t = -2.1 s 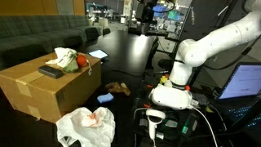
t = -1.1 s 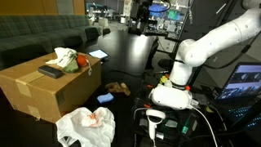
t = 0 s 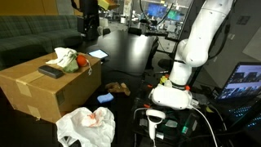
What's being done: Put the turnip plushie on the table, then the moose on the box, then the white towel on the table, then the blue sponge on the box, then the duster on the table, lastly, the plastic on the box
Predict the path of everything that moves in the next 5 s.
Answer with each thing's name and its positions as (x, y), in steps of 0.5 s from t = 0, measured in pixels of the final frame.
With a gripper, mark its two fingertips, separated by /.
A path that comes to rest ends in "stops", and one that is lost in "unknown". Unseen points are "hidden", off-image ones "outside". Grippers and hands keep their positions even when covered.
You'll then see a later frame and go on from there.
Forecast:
red turnip plushie with green leaves: (76, 63) (76, 63) (76, 63) (76, 63) (76, 63) (76, 62) (77, 62) (80, 61) (94, 60) (108, 66) (112, 71)
gripper: (94, 36)/(85, 41) (82, 45)/(73, 51) (85, 52)/(76, 57) (85, 55)/(76, 60) (85, 57)/(77, 63) (85, 58)/(78, 63) (84, 60)/(80, 63) (85, 58)/(84, 59) (101, 58)/(100, 58) (114, 66)/(113, 66) (116, 71)/(115, 71)

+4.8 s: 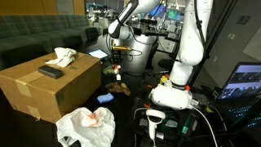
red turnip plushie with green leaves: (112, 70) (114, 73) (114, 75) (113, 77) stops
gripper: (116, 69)/(115, 69) (116, 73)/(115, 73) (118, 76)/(116, 75) (121, 76)/(114, 76) (124, 79)/(114, 79) (124, 85)/(114, 85) (120, 85)/(110, 85) (120, 85)/(111, 84) (121, 87)/(112, 87) (120, 89)/(113, 89) (117, 90)/(115, 90)

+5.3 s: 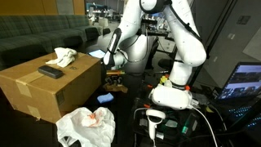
brown moose plushie: (115, 88) (117, 81) (115, 65) (101, 49) (88, 49) (83, 55) (80, 57) (78, 59) (79, 64) stops
gripper: (116, 88)/(114, 88) (119, 81)/(117, 81) (117, 64)/(115, 65) (102, 48)/(100, 48) (89, 49)/(87, 49) (85, 56)/(83, 56) (80, 58)/(78, 58) (81, 57)/(76, 58) (85, 55)/(72, 57) (84, 46)/(70, 46) (77, 37)/(63, 38)

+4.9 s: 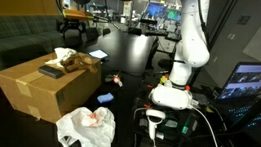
white towel: (63, 57) (63, 57) (63, 57) (63, 57) (63, 58) (62, 58) (61, 56) (60, 52) (60, 37) (70, 29) (88, 39)
gripper: (80, 38)/(65, 39) (73, 38)/(60, 39) (72, 43)/(60, 46) (73, 48)/(62, 51) (74, 52)/(63, 56) (72, 55)/(65, 59) (68, 55)/(66, 56) (63, 48)/(61, 49) (63, 31)/(60, 31) (73, 22)/(70, 22) (91, 32)/(88, 32)

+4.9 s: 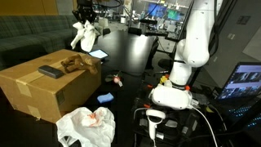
white towel: (86, 36) (103, 57) (117, 77) (122, 87) (119, 86) (118, 85) (119, 90) (119, 93) stops
gripper: (88, 30)/(85, 30) (106, 50)/(103, 51) (122, 75)/(120, 76) (125, 86)/(123, 86) (121, 85)/(119, 85) (120, 83)/(119, 82) (122, 84)/(119, 83) (122, 80)/(114, 78) (115, 80)/(105, 78) (113, 87)/(102, 84) (113, 92)/(104, 89)

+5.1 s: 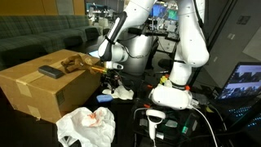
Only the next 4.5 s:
blue sponge: (104, 98) (104, 98) (104, 98) (104, 98) (104, 98) (103, 97) (102, 97) (99, 95) (104, 92) (111, 81)
gripper: (113, 93)/(104, 90) (109, 95)/(102, 90) (108, 96)/(101, 92) (107, 98)/(101, 93) (107, 99)/(101, 94) (106, 100)/(99, 96) (104, 100)/(99, 96) (102, 98)/(101, 97) (108, 93)/(107, 93) (116, 83)/(114, 83)

